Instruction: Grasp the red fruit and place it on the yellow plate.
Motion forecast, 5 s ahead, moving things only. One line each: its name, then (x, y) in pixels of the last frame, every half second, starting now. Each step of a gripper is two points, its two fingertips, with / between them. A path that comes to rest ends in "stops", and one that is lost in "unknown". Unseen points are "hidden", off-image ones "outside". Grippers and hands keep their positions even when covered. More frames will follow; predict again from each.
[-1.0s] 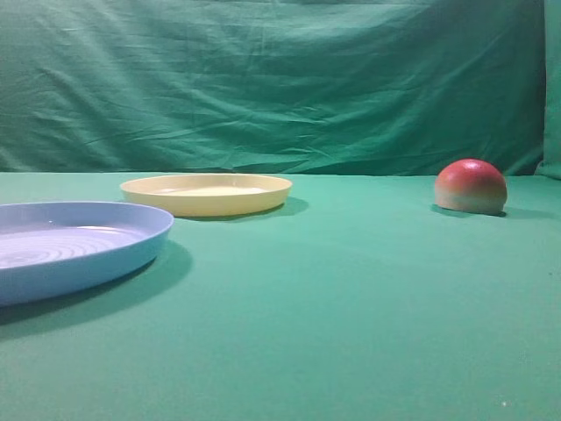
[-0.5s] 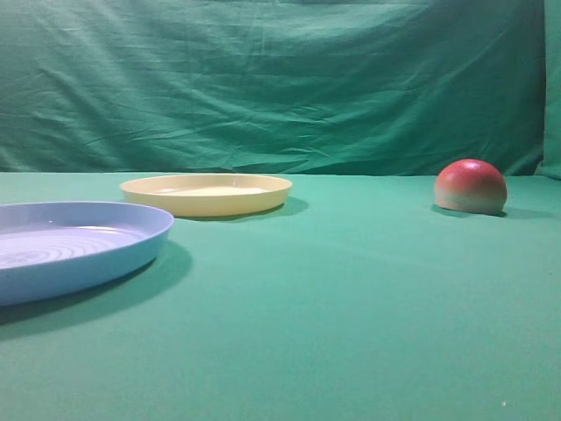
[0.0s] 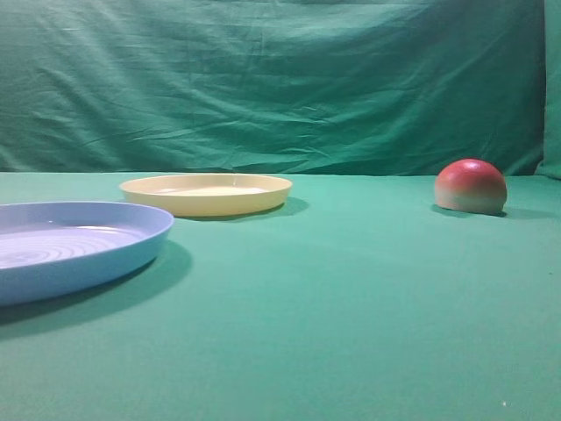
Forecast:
red fruit: (471, 187) (471, 187) (471, 187) (471, 187) (471, 187) (471, 187) (471, 187) (458, 158) (442, 124) (246, 89) (225, 169)
black robot gripper: outside outside outside outside outside (451, 118)/(490, 119) (442, 155)/(518, 153) (434, 153)/(498, 147) (428, 142)/(466, 132) (236, 108)/(267, 101) (193, 168)/(259, 161)

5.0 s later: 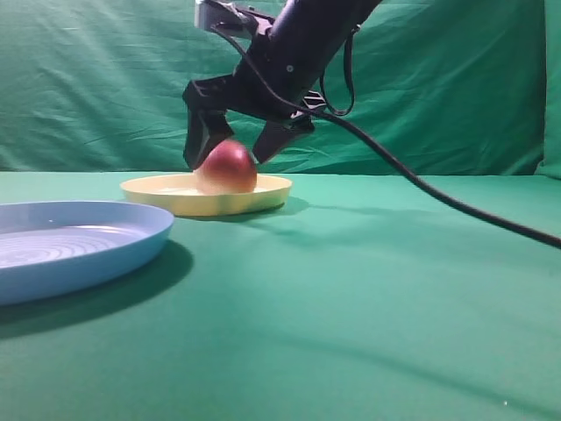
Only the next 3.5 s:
red fruit: (225, 169) (212, 177) stops

